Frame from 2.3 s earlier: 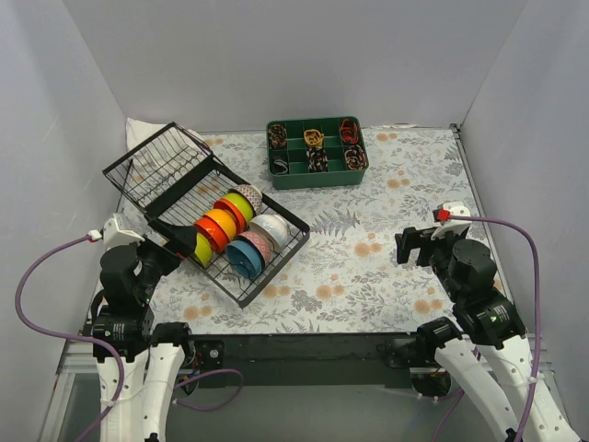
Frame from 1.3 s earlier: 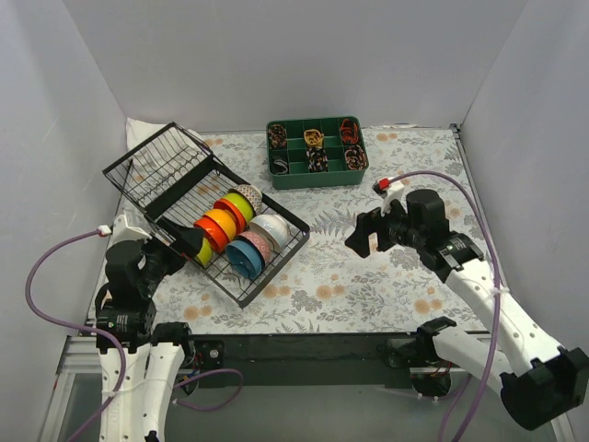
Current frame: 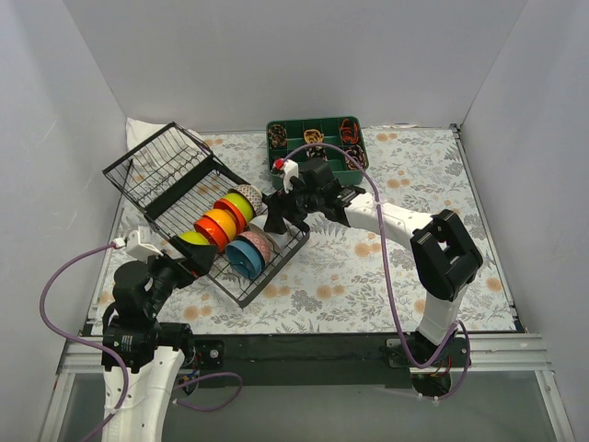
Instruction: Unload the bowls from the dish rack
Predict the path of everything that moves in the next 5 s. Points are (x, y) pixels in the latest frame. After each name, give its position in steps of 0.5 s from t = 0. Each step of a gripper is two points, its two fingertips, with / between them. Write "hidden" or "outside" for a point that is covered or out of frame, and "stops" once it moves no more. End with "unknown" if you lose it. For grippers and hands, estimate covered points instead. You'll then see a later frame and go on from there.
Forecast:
white bowl: (270, 232) (270, 232) (270, 232) (270, 232) (270, 232) (270, 232) (271, 226) (278, 211) (286, 203) (288, 218) (286, 213)
robot's left gripper: (192, 257)/(215, 245) (191, 258)/(214, 244) (190, 258)/(214, 244) (190, 258)/(213, 244) (190, 258)/(213, 244) (190, 258)/(213, 244) (193, 257)/(216, 242) (204, 239)/(227, 228) (234, 213)/(255, 203) (267, 211)/(279, 207) (281, 218)/(283, 218)
robot's right gripper: (264, 228)/(281, 213) (264, 239)/(280, 224) (265, 239)/(281, 224) (263, 241)/(279, 223) (263, 240)/(278, 221) (264, 238)/(278, 221) (267, 229)/(284, 212) (270, 209)/(291, 196) (288, 203)/(306, 198) (294, 213)/(308, 211) (301, 213)/(314, 212)

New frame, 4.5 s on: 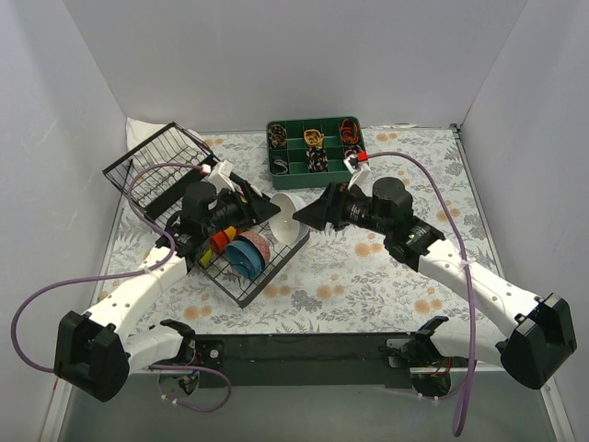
white bowl: (288, 218) (286, 213) (292, 213) (311, 221) (326, 223) (371, 207) (399, 195) stops
robot's left gripper: (269, 212)/(280, 208) (281, 218)/(283, 218) (271, 214)/(273, 214) (292, 219)/(295, 219) (293, 222)/(304, 223) (258, 210)/(294, 205) (223, 238)/(257, 228) (226, 244)/(261, 234) (222, 228)/(255, 216) (202, 243)/(232, 226) (200, 247)/(230, 230)
robot's right gripper: (294, 214)/(308, 211) (301, 213)/(314, 213) (318, 217)/(340, 213) (321, 215)/(345, 212) (343, 221)/(343, 221) (394, 205)/(394, 205) (421, 201)/(421, 201) (409, 191)/(429, 199) (334, 203)/(359, 200) (266, 241)/(283, 231) (252, 244)/(268, 235)

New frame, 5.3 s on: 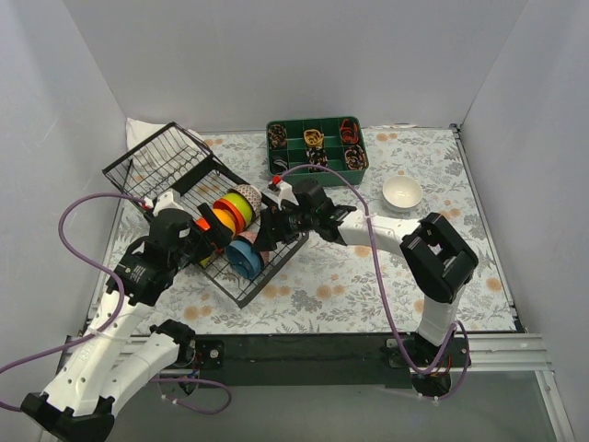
pink bowl with leaf-patterned inside: (253, 249) (247, 249) (247, 249) (247, 249) (247, 248) (248, 247) (252, 239) (256, 236) (260, 233) (265, 230) (271, 227)
robot's left gripper: (201, 247)/(231, 230) (202, 247)/(232, 230) (203, 246)/(232, 230) (202, 246)/(231, 230) (201, 247)/(230, 231) (202, 246)/(231, 230) (203, 245)/(232, 230) (213, 242)/(241, 229) (236, 232)/(258, 222) (254, 229)/(257, 228) (253, 230)/(255, 229)
robot's right gripper: (251, 249)/(267, 241) (247, 250)/(261, 242) (244, 241)/(262, 231) (242, 248)/(260, 239) (243, 249)/(257, 241) (244, 248)/(259, 238) (248, 236)/(264, 226) (264, 214)/(281, 210) (271, 213)/(284, 212) (273, 221)/(283, 222) (285, 223)/(298, 222)

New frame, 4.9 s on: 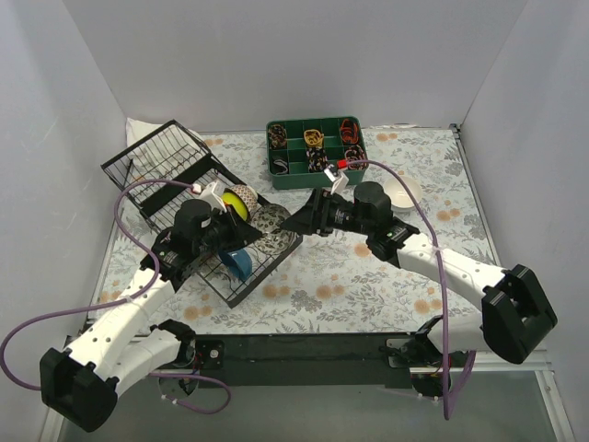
pink bowl with leaf-patterned inside: (271, 228) (271, 224) (283, 226) (327, 220) (393, 217) (428, 223) (426, 229) stops
robot's left gripper: (258, 232)/(260, 232) (256, 230)/(258, 229) (265, 231)/(267, 230) (248, 227)/(280, 220) (241, 224)/(273, 216) (234, 226)/(267, 219) (229, 227)/(262, 220) (211, 217)/(244, 206) (195, 226)/(227, 210) (189, 238)/(220, 220) (187, 242)/(217, 224)
robot's right gripper: (281, 223)/(292, 224) (292, 210)/(315, 205) (302, 219)/(306, 218) (329, 222)/(329, 222) (418, 227)/(418, 227) (444, 236)/(444, 236) (432, 232)/(450, 248) (412, 208)/(439, 221) (325, 218)/(351, 215) (253, 242)/(273, 231) (231, 257)/(250, 244)

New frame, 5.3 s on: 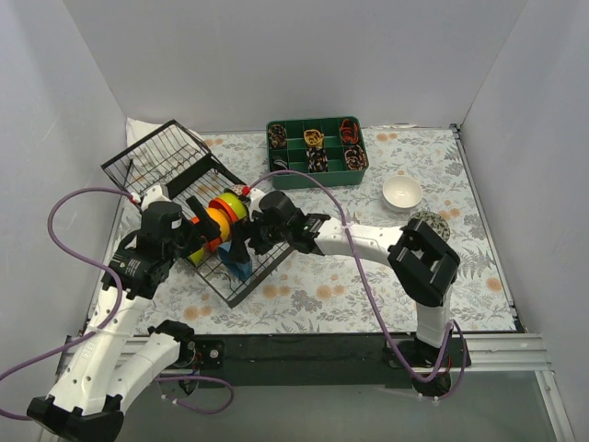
blue bowl: (236, 261) (234, 261) (239, 257) (244, 252) (248, 246) (259, 235) (270, 226) (271, 229) (272, 228) (275, 225) (281, 227)
robot's left gripper: (186, 242)/(217, 224) (187, 243)/(218, 225) (187, 242)/(218, 225) (189, 239)/(219, 222) (194, 238)/(224, 222) (207, 236)/(236, 226) (231, 228)/(255, 222) (252, 227)/(255, 227) (250, 232)/(251, 232) (260, 229)/(262, 229) (260, 232)/(262, 231)
robot's right gripper: (228, 258)/(248, 245) (228, 256)/(238, 249) (228, 257)/(240, 248) (240, 252)/(253, 243) (240, 246)/(253, 236) (263, 218)/(276, 213) (275, 218)/(284, 216) (276, 221)/(284, 220) (284, 221)/(301, 219) (287, 217)/(313, 211) (301, 222)/(304, 221)

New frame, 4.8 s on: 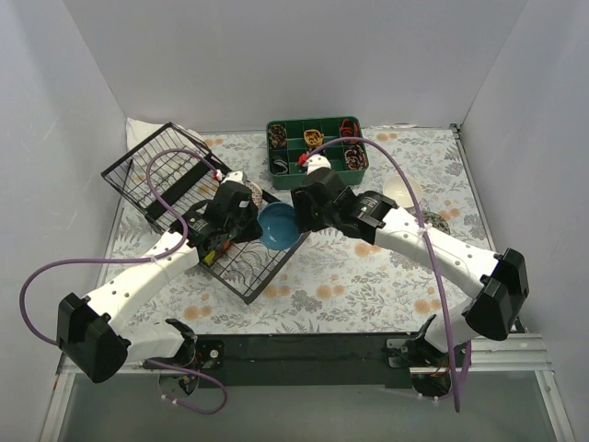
blue bowl: (279, 226) (287, 229) (342, 216) (373, 214) (379, 223) (383, 229) stops
robot's left gripper: (259, 230)/(261, 230) (251, 232)/(273, 228) (242, 226)/(275, 218) (238, 229)/(270, 222) (237, 230)/(269, 223) (237, 230)/(269, 223) (238, 230)/(271, 223) (215, 225)/(247, 211) (207, 230)/(237, 214) (207, 240)/(236, 222) (203, 247)/(232, 227)
robot's right gripper: (296, 221)/(312, 216) (309, 221)/(309, 221) (372, 211)/(372, 211) (396, 219)/(396, 219) (400, 233)/(400, 233) (404, 233)/(406, 233) (393, 214)/(413, 220) (346, 204)/(369, 203) (285, 196)/(305, 186) (251, 194)/(268, 181) (241, 198)/(258, 186)

